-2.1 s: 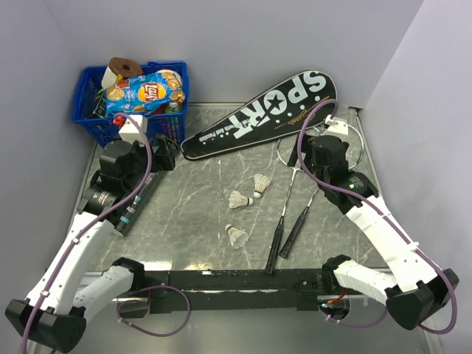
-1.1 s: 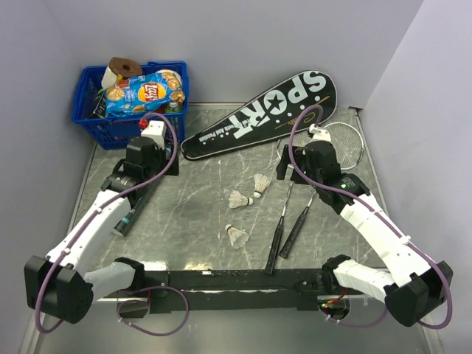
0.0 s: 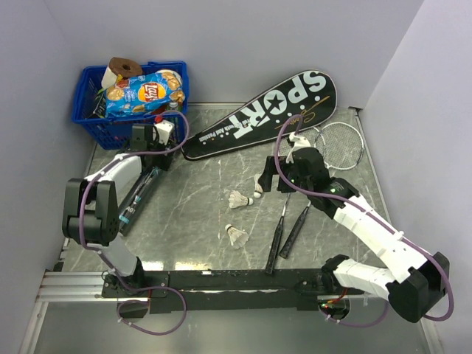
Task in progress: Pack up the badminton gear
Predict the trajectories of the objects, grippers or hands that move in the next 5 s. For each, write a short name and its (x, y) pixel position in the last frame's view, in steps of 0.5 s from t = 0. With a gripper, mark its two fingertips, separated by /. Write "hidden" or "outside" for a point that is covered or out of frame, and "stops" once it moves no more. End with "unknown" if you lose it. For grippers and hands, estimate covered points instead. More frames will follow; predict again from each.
black shuttlecock tube: (145, 192) (145, 192) (145, 192) (149, 189) (180, 205) (193, 219) (195, 228) stops
clear plastic tube lid: hidden hidden hidden hidden (237, 176) (241, 190) (245, 203) (246, 202) (247, 202) (271, 203) (302, 203)
robot's left gripper: (147, 154)/(168, 163) (149, 158)/(169, 167) (154, 158)/(169, 165) (162, 147)/(178, 156) (205, 174)/(215, 190) (224, 203)/(228, 222) (225, 206)/(228, 226) (222, 207)/(225, 227) (224, 205)/(227, 226) (223, 207)/(227, 227) (217, 201)/(224, 220)
robot's right gripper: (259, 181)/(282, 179) (253, 184)/(276, 183) (253, 183)/(275, 182) (257, 188)/(279, 185) (258, 200)/(277, 191) (253, 209)/(261, 199) (241, 210)/(244, 206) (239, 209)/(239, 209) (244, 205)/(244, 205) (271, 179)/(271, 179) (323, 189)/(323, 189)

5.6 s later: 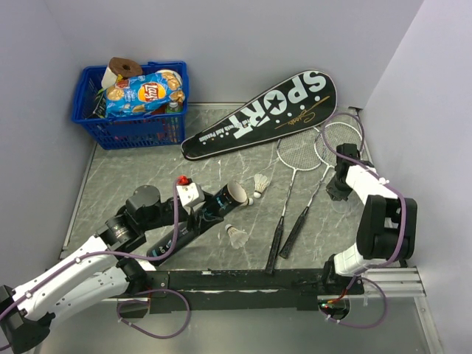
white feather shuttlecock: (260, 185) (260, 185) (260, 185) (260, 185) (260, 185) (262, 187) (266, 192) (267, 193) (270, 176) (271, 177) (265, 196)
robot's left gripper: (216, 199)/(223, 218) (216, 198)/(223, 218) (216, 199)/(224, 218) (217, 199)/(224, 219) (217, 200)/(224, 219) (217, 200)/(224, 219) (217, 200)/(224, 219) (217, 200)/(224, 220) (219, 201)/(225, 220) (222, 206)/(228, 226) (223, 209)/(229, 228)
robot's right gripper: (334, 198)/(335, 199) (328, 188)/(337, 195) (287, 149)/(299, 152) (258, 156)/(269, 158) (254, 166)/(264, 168) (254, 177)/(264, 180) (259, 189)/(267, 191) (264, 191)/(264, 191) (270, 171)/(270, 171) (278, 176)/(278, 176) (271, 204)/(271, 204)

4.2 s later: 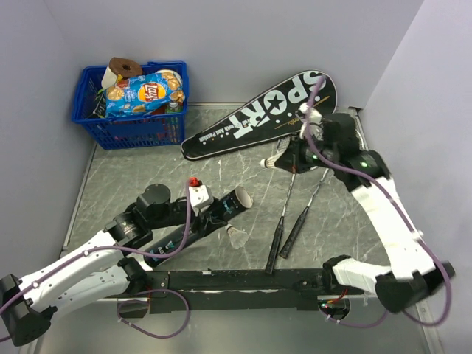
black shuttlecock tube: (196, 227) (196, 231) (196, 232) (196, 233) (196, 234) (196, 234) (193, 229) (187, 220) stops
white feather shuttlecock: (273, 161) (268, 192) (261, 199) (253, 206) hidden hidden hidden hidden hidden hidden hidden
robot's left gripper: (221, 203)/(227, 222) (223, 208)/(228, 227) (224, 211)/(229, 230) (223, 211)/(227, 232) (220, 215)/(224, 235) (221, 212)/(225, 232) (220, 207)/(226, 226) (203, 189)/(216, 206) stops
robot's right gripper: (276, 163)/(276, 163) (274, 195)/(274, 195) (264, 206)/(264, 206) (246, 213)/(246, 213) (228, 222)/(228, 222) (237, 207)/(248, 199) (265, 184)/(282, 181) (249, 222)/(265, 227) (231, 226)/(246, 235) (225, 230)/(237, 239) (230, 227)/(236, 233)

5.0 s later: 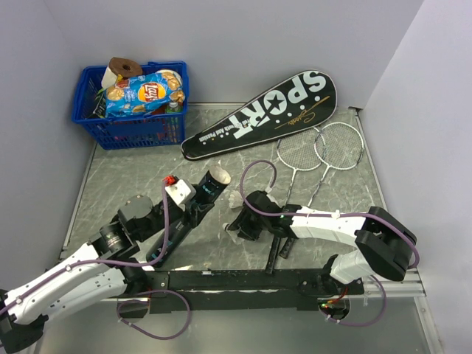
black shuttlecock tube: (187, 217) (187, 217) (192, 222) (195, 230) (196, 236) (196, 236) (194, 237) (195, 234) (195, 230) (183, 215) (167, 206)
white feather shuttlecock: (235, 232) (242, 222) (263, 198) (272, 193) (262, 207) (248, 212) hidden hidden hidden hidden hidden
robot's left gripper: (201, 187)/(214, 203) (202, 187)/(215, 203) (207, 191)/(218, 209) (223, 213)/(227, 233) (224, 217)/(226, 237) (223, 217)/(225, 238) (219, 217)/(222, 238) (217, 216)/(221, 237) (219, 210)/(224, 231) (196, 186)/(209, 202) (163, 172)/(183, 180)
robot's right gripper: (230, 228)/(236, 233) (240, 220)/(240, 220) (260, 198)/(260, 198) (279, 193)/(279, 193) (266, 208)/(266, 208) (244, 215)/(244, 215) (223, 227)/(223, 227) (227, 216)/(237, 210) (256, 148)/(273, 146) (236, 174)/(253, 171) (226, 187)/(242, 182)

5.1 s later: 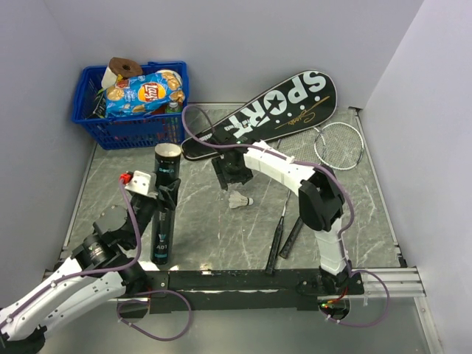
black shuttlecock tube: (164, 204) (163, 204) (163, 204) (171, 206) (191, 217) (200, 227) (203, 229) (202, 228) (197, 228) (192, 232) (196, 228)
white feather shuttlecock: (240, 200) (240, 200) (241, 198) (250, 189) (268, 175) (266, 180) (248, 196) (235, 204) (231, 204) hidden (235, 201)
robot's left gripper: (159, 172)/(180, 178) (155, 171)/(176, 176) (155, 170)/(175, 176) (165, 172)/(185, 180) (202, 187)/(213, 205) (222, 208)/(226, 229) (222, 210)/(225, 232) (218, 206)/(221, 228) (217, 205)/(221, 227) (214, 209)/(219, 230) (217, 204)/(223, 225)
robot's right gripper: (227, 189)/(243, 183) (233, 195)/(246, 188) (243, 193)/(244, 193) (250, 184)/(250, 184) (274, 163)/(274, 163) (272, 167)/(272, 167) (250, 184)/(250, 184) (238, 197)/(238, 197) (224, 202)/(224, 202) (219, 211)/(226, 208) (243, 178)/(258, 174)

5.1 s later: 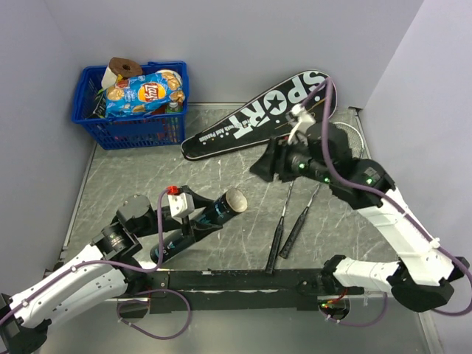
black shuttlecock tube: (197, 227) (196, 224) (196, 223) (196, 223) (196, 223) (195, 223) (195, 225) (198, 234) (200, 239) stops
clear plastic tube lid: (340, 204) (340, 204) (340, 204) (340, 204) (339, 205) (334, 201) (324, 188) (288, 194) (266, 210) (252, 223) (248, 224)
white feather shuttlecock: (235, 201) (231, 194) (227, 189) (227, 188) (228, 186) (230, 186) (234, 188) hidden hidden hidden hidden
robot's left gripper: (217, 204)/(223, 225) (214, 198)/(221, 218) (211, 195)/(219, 214) (211, 195)/(220, 213) (211, 194)/(221, 212) (212, 194)/(221, 212) (215, 196)/(224, 214) (225, 213)/(229, 233) (228, 224)/(228, 245) stops
robot's right gripper: (250, 169)/(266, 167) (304, 178)/(320, 186) (322, 188)/(334, 198) (326, 195)/(335, 203) (329, 200)/(333, 203) (331, 200)/(331, 200) (325, 179)/(325, 179) (286, 187)/(286, 187) (268, 211)/(268, 211) (253, 225)/(253, 225) (245, 228)/(245, 228)

